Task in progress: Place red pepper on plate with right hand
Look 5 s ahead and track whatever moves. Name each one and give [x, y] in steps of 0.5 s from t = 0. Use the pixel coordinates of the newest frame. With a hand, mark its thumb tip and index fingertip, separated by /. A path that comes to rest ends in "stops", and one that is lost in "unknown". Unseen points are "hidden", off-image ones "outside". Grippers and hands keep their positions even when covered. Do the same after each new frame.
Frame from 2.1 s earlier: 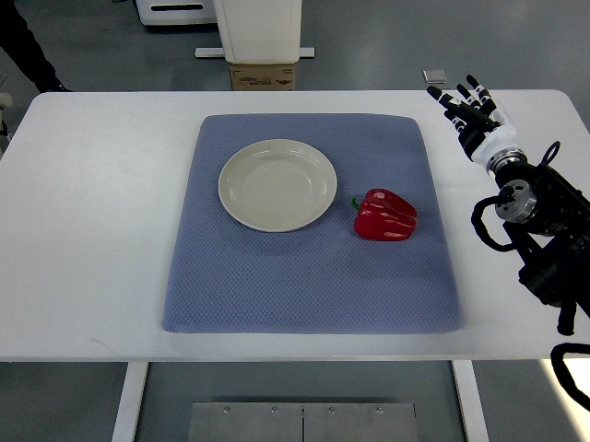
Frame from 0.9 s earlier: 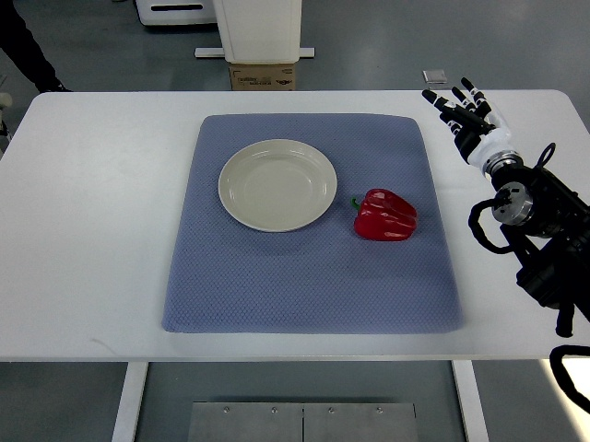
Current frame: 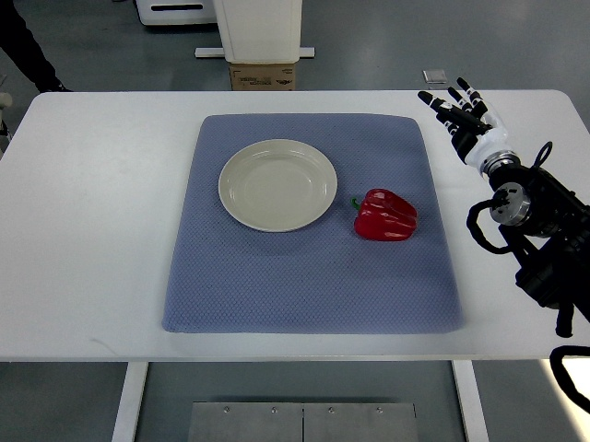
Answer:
right robot hand: [419, 93]/[458, 79] [419, 95]/[458, 80] [411, 102]/[448, 78] [402, 109]/[437, 76] [398, 128]/[421, 68] [395, 177]/[393, 103] [396, 211]/[376, 137] [390, 228]/[359, 154] [382, 237]/[348, 169] [384, 237]/[353, 178] [383, 233]/[357, 189]

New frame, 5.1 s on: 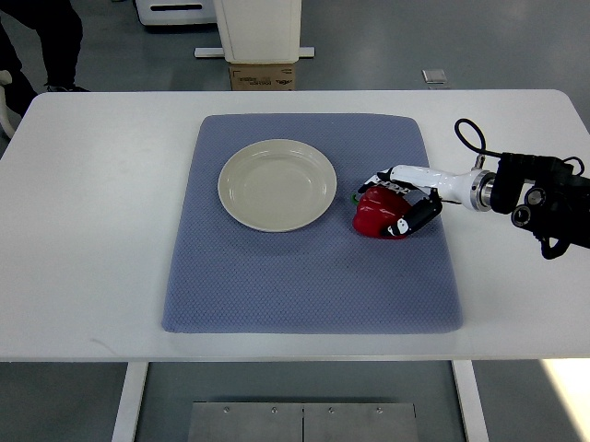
red bell pepper: [383, 213] [359, 172] [306, 150] [268, 153] [280, 160] [285, 178] [291, 188] stops
right robot hand: [383, 232]/[358, 192] [358, 192]/[335, 150] [306, 171]/[282, 127] [268, 174]/[244, 130] [279, 179]/[257, 137] [284, 198]/[263, 156] [292, 209]/[270, 160] [298, 212]/[270, 139] [297, 179]/[280, 103] [338, 125]/[352, 56] [369, 92]/[402, 41]

